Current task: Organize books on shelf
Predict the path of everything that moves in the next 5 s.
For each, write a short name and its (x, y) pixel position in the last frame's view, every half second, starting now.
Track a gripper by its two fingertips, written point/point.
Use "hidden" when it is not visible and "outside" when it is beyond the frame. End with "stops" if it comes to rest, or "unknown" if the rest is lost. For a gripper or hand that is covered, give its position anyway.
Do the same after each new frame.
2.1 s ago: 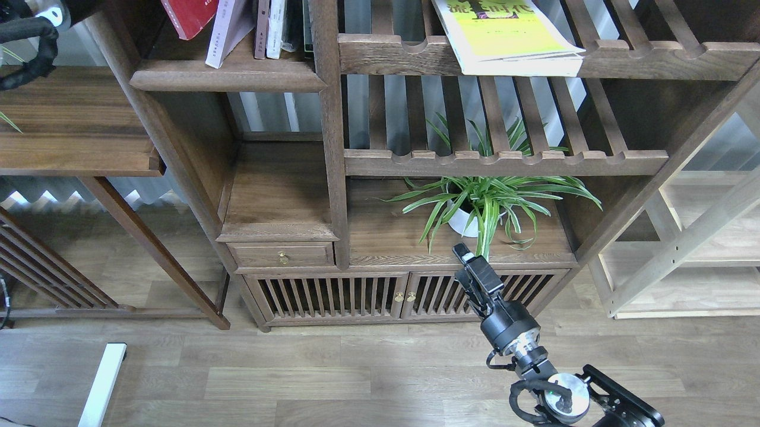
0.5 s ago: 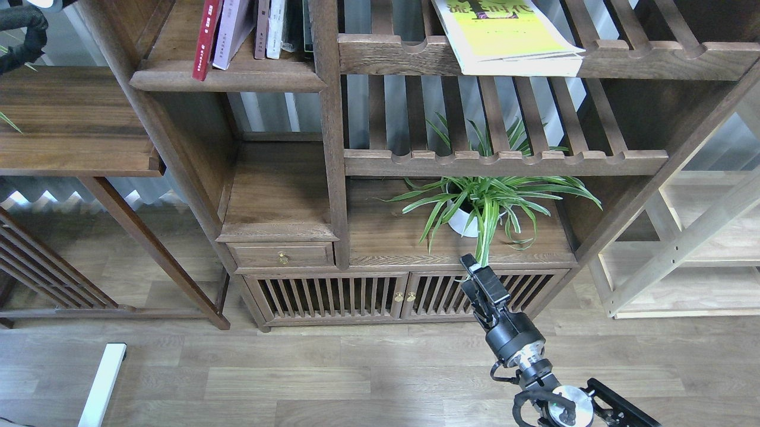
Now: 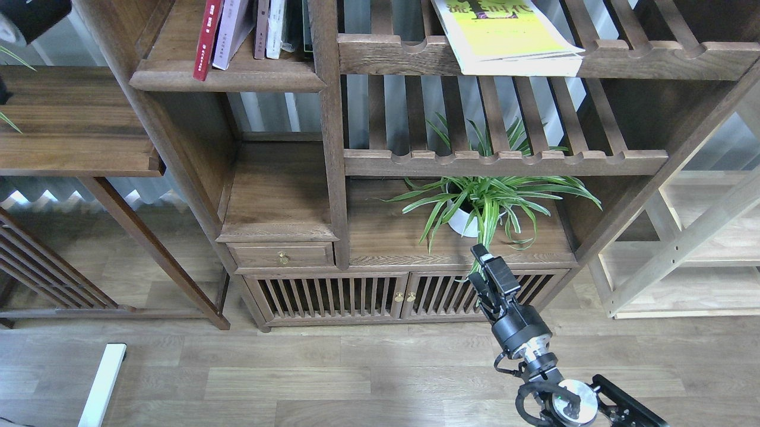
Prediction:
yellow-green book with white border: (503, 26) (503, 26) (503, 26) (503, 26) (503, 26) (503, 26) (503, 26) (511, 23) (536, 14) (586, 25) (611, 88)
robot's left gripper: outside outside (236, 63)/(288, 125) (245, 163)/(287, 207) (248, 183)/(287, 224) (246, 182)/(285, 224) (244, 185)/(283, 227) (244, 186)/(283, 227) (242, 185)/(281, 227) (239, 188)/(278, 229) (236, 194)/(275, 234)
robot's right gripper: (496, 255)/(453, 273) (501, 239)/(457, 255) (512, 193)/(464, 208) (527, 138)/(472, 153) (502, 95)/(447, 115) (508, 71)/(451, 91) (523, 48)/(466, 66) (513, 37)/(494, 43) (512, 42)/(509, 43) (594, 17)/(592, 18) (643, 101)/(640, 101)

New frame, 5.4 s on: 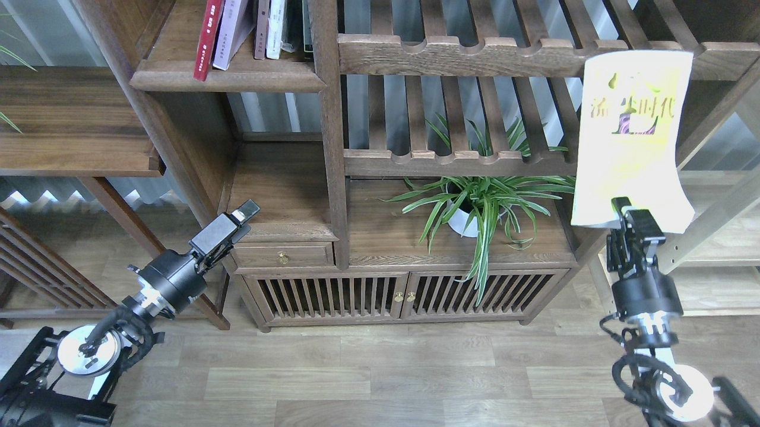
yellow-green book with white border: (632, 140) (588, 236) (499, 276) (421, 280) (362, 273) (329, 280) (329, 277) (326, 273) (314, 273) (310, 271) (293, 265)
robot's left gripper: (240, 197)/(278, 238) (245, 213)/(283, 252) (262, 262)/(297, 301) (286, 273)/(323, 308) (286, 273)/(323, 307) (292, 261)/(322, 289) (298, 261)/(314, 275) (306, 264)/(308, 266) (296, 273)/(297, 274) (294, 274)/(294, 275) (285, 273)/(285, 273)
robot's right gripper: (614, 206)/(612, 206) (583, 262)/(581, 262) (497, 304)/(496, 305) (429, 305)/(427, 306) (375, 295)/(373, 296) (345, 303)/(343, 305) (346, 304)/(344, 306) (348, 303)/(347, 305) (352, 293)/(349, 296) (406, 267)/(378, 293) (476, 252)/(442, 275)

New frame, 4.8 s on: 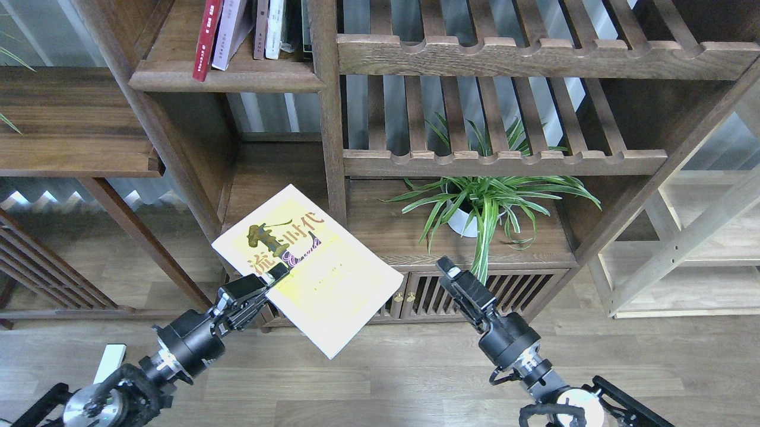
yellow-green book with white border: (308, 269) (235, 219) (159, 163) (111, 118) (80, 70) (80, 23) (87, 5) (102, 1) (142, 0) (176, 0) (179, 15)
robot's left gripper: (294, 272)/(294, 273) (240, 242)/(241, 243) (158, 174)/(159, 175) (131, 164)/(131, 165) (62, 80)/(63, 81) (47, 11)/(48, 13) outside outside outside outside outside
robot's right gripper: (459, 256)/(425, 282) (482, 243)/(447, 266) (488, 228)/(453, 248) (499, 218)/(463, 237) (504, 215)/(467, 232) (506, 213)/(468, 230) (511, 209)/(473, 225) (513, 205)/(475, 221) (515, 202)/(476, 218) (520, 200)/(481, 215) (521, 203)/(482, 218)

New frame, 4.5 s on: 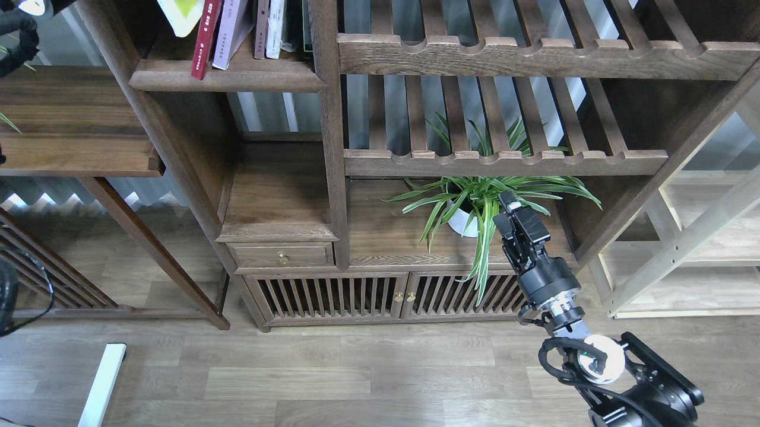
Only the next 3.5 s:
yellow-green book with white border: (179, 0) (179, 17) (178, 26) stops
robot's left gripper: outside outside outside outside outside (197, 42)/(236, 111) (251, 164)/(292, 211) (278, 185)/(318, 230)
robot's right gripper: (520, 200)/(481, 215) (521, 203)/(482, 218) (523, 206)/(482, 221) (526, 203)/(481, 221) (529, 200)/(483, 218) (538, 196)/(492, 215) stops

